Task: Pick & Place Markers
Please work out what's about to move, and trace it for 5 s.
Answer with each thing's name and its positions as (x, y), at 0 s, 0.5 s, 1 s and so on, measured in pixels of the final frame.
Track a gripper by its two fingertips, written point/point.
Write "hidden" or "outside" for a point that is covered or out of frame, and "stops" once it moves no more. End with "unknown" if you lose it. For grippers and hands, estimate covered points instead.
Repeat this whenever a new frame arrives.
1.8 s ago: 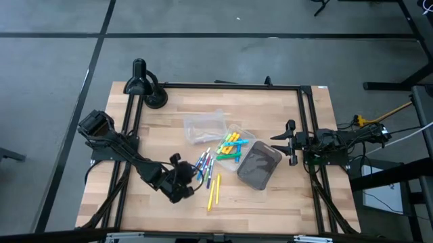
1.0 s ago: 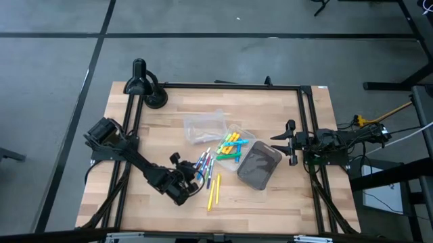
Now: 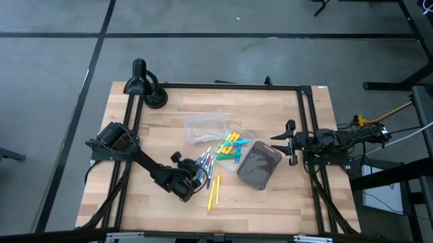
blue and white marker: (198, 163) (199, 162) (200, 160) (200, 159) (197, 155) (199, 147) (204, 139) (208, 131) (209, 128) (209, 124) (208, 124)
brown and white marker: (202, 160) (202, 160) (202, 160) (201, 161) (198, 158) (196, 156) (194, 155) stops
robot's left gripper: (196, 162)/(198, 165) (196, 163)/(197, 164) (196, 163)/(197, 164) (197, 161)/(198, 162) (196, 156)/(197, 157) (197, 145)/(198, 146) (202, 135)/(202, 137) (207, 130)/(207, 131) (209, 127)/(210, 128) stops

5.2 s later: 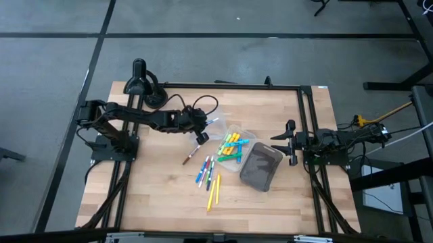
blue and white marker: (207, 124) (207, 125) (207, 126) (206, 126) (205, 131) (205, 137) stops
robot's left gripper: (207, 124)/(207, 125) (207, 124)/(207, 126) (206, 125)/(206, 127) (206, 125)/(206, 127) (206, 125)/(207, 127) (207, 124)/(208, 126) (211, 137)/(211, 139) (207, 169)/(207, 171) (193, 177)/(193, 179) (191, 163)/(193, 168) (191, 156)/(194, 162)

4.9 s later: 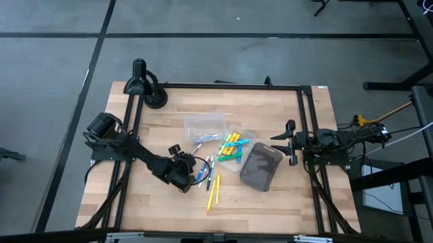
brown and white marker: (192, 154) (192, 154) (192, 154) (193, 155) (194, 156) (196, 159) (201, 164) (203, 167) (208, 173) (210, 171) (211, 163)
robot's left gripper: (191, 157)/(194, 163) (190, 151)/(193, 156) (191, 151)/(193, 156) (191, 156)/(192, 157) (191, 156)/(192, 157) (192, 156)/(193, 157) (198, 165)/(198, 166) (202, 167)/(203, 168) (207, 172)/(207, 173) (210, 172)/(210, 173) (212, 163)/(212, 164)

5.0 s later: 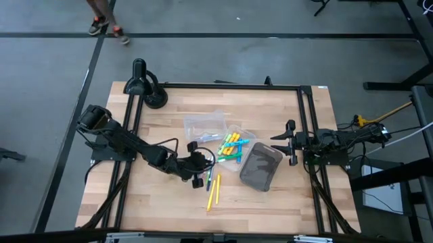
brown and white marker: (211, 163) (210, 145) (207, 131) (203, 126) (202, 124) (201, 123) stops
robot's left gripper: (212, 163)/(212, 164) (215, 146)/(215, 148) (208, 131)/(208, 132) (204, 127)/(204, 128) stops

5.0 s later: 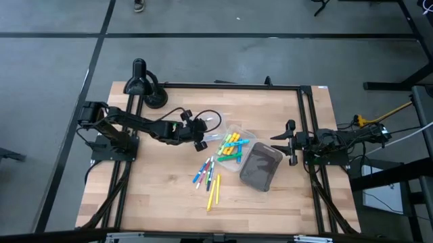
robot's left gripper: (204, 126)/(205, 128) (207, 150)/(208, 153) (204, 168)/(204, 170) (203, 170)/(204, 172) (203, 168)/(204, 170) (203, 170)/(204, 171) (200, 167)/(202, 170) (200, 168)/(203, 172) (199, 168)/(201, 172) stops

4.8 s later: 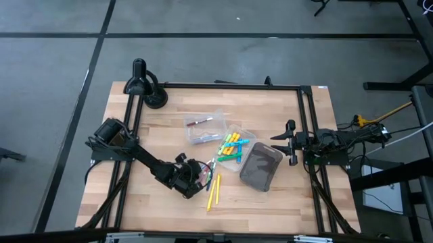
light blue and white marker: (201, 171) (201, 169) (201, 165) (201, 163) (198, 152) (196, 140) (191, 126) (194, 120) (199, 120) (206, 125) (210, 127)
robot's left gripper: (199, 168)/(200, 170) (198, 168)/(199, 169) (201, 164)/(201, 165) (201, 163)/(201, 164) (197, 153)/(198, 154) (195, 141)/(196, 142) (195, 130)/(196, 132) (192, 120)/(193, 121) (200, 121)/(201, 122) (208, 125)/(209, 126) (208, 127)/(209, 128)

